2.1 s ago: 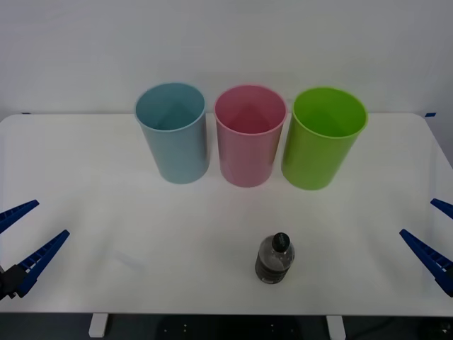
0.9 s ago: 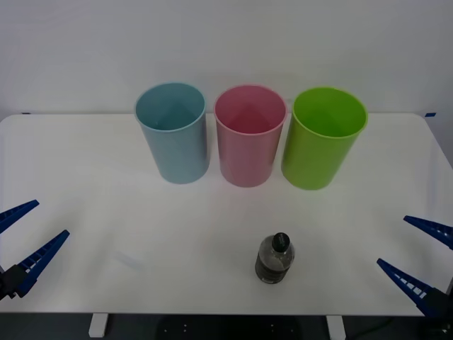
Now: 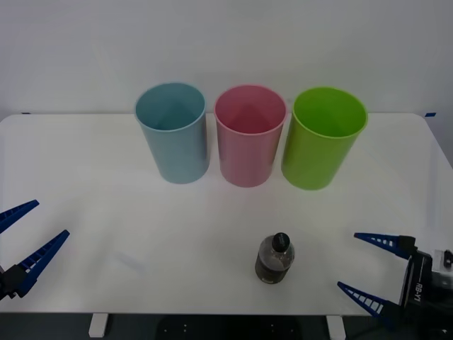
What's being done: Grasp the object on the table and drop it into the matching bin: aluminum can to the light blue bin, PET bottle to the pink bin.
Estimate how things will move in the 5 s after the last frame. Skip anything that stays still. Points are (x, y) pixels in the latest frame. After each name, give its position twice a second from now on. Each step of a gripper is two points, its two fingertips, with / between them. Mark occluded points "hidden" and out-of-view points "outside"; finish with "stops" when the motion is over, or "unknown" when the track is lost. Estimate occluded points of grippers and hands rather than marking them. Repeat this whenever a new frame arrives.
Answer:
PET bottle with black cap: (275, 259) (275, 259) (275, 259) (275, 259) (275, 259) (275, 260) (281, 257) (299, 246) (325, 226) (347, 193) (345, 159)
robot's right gripper: (342, 282)/(357, 237) (316, 286)/(329, 242) (292, 286)/(307, 242) (271, 287)/(286, 244) (255, 285)/(272, 242) (255, 275)/(269, 244) (262, 260)/(266, 251) (280, 250)/(284, 241) (305, 228)/(310, 220) (323, 196)/(328, 189) (327, 161)/(333, 154)

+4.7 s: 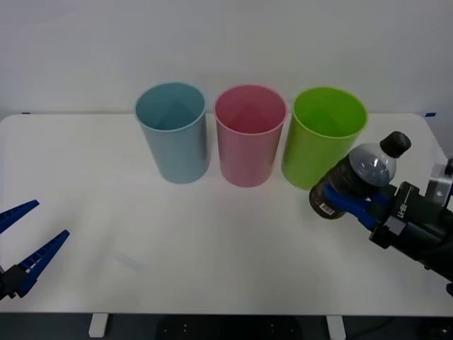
PET bottle with black cap: (356, 177) (336, 143) (316, 109) (296, 78) (282, 73) (269, 67) (256, 94) (246, 137) (241, 141) stops
robot's right gripper: (328, 181)/(333, 174) (319, 138)/(325, 130) (293, 101)/(300, 95) (271, 85)/(278, 80) (255, 75)/(261, 70) (243, 73)/(250, 68) (236, 78)/(258, 62) (238, 83)/(269, 61) (256, 98)/(289, 72) (289, 127)/(322, 97) (322, 164)/(354, 128)

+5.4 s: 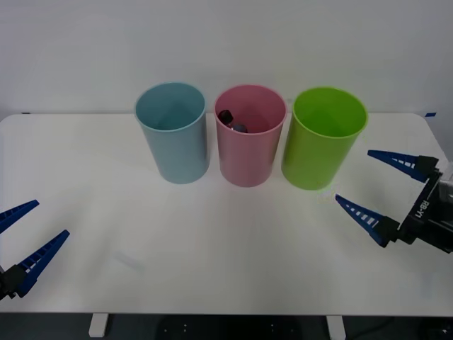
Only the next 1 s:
robot's right gripper: (340, 195)/(369, 155) (358, 231)/(385, 189) (372, 243)/(400, 203)

